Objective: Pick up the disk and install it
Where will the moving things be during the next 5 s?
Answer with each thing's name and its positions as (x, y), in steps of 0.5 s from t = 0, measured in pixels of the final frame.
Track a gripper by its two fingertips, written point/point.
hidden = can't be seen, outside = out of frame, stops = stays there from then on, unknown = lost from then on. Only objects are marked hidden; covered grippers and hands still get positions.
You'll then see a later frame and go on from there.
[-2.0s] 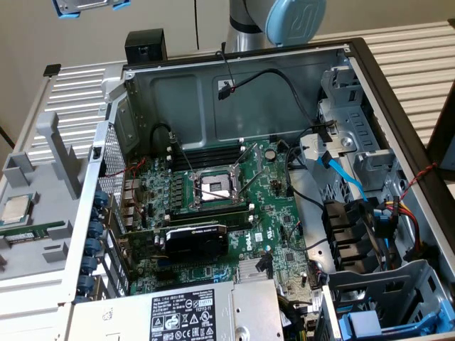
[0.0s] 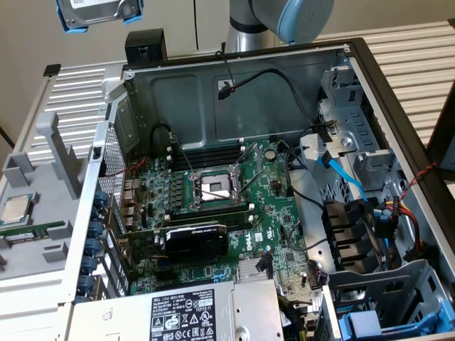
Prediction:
hard disk in blue caddy: (100, 12) (110, 13) (121, 14) (132, 15) (142, 16) (151, 18) (157, 18) (162, 19) (171, 20) (180, 21) (188, 22)

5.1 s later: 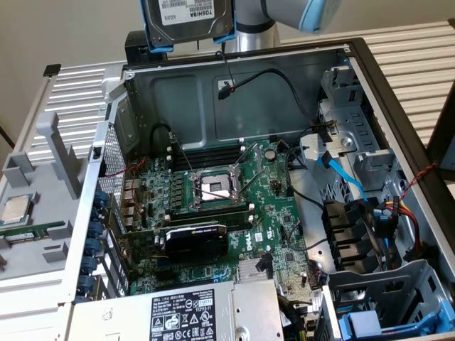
hard disk in blue caddy: (188, 22) (191, 23) (194, 24) (200, 22) (210, 18) (220, 14) (230, 16) (240, 19) (250, 23) (260, 26) (271, 31)

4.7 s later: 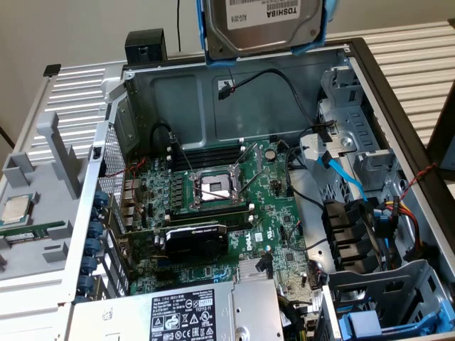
hard disk in blue caddy: (264, 28) (275, 33) (285, 39) (295, 45) (304, 51) (316, 57) (327, 63) (350, 66) (371, 68) (391, 69) (407, 70)

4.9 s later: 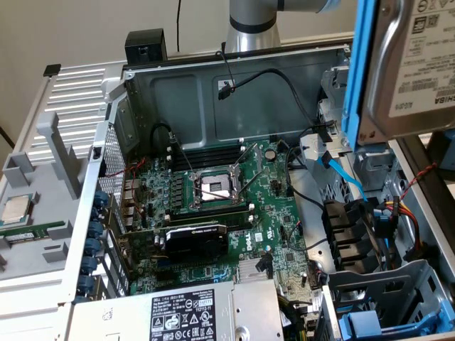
hard disk in blue caddy: (406, 70) (409, 70) (413, 71) (414, 77) (415, 82) (416, 88) (418, 94) (418, 104) (418, 118) (418, 129) (416, 132)

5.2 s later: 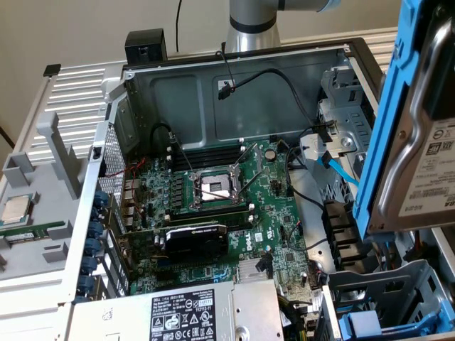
hard disk in blue caddy: (415, 134) (414, 133) (410, 126) (408, 114) (408, 126) (409, 140) (410, 148) (410, 157) (411, 165) (411, 174) (410, 187)
black robot gripper: outside outside outside (452, 71)/(438, 60) (453, 91)/(439, 78) (454, 114)/(440, 98) (453, 123)/(439, 108) (453, 133)/(439, 117) (452, 143)/(438, 126) (451, 155)/(436, 137) (447, 172)/(432, 153)

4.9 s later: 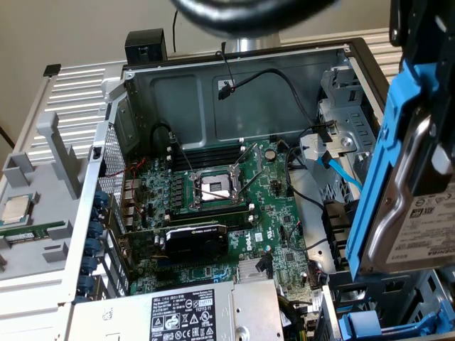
hard disk in blue caddy: (410, 185) (409, 196) (407, 206) (405, 215) (403, 216) (401, 217) (400, 218) (399, 220) (398, 223) (397, 221) (396, 219)
black robot gripper: (449, 169)/(433, 150) (443, 185)/(428, 165) (437, 199)/(423, 178) (432, 212)/(417, 190) (428, 212)/(414, 190) (424, 213)/(411, 191) (423, 215)/(410, 193) (422, 218)/(408, 195) (420, 222)/(407, 200) (419, 220)/(405, 197) (417, 216)/(404, 194)

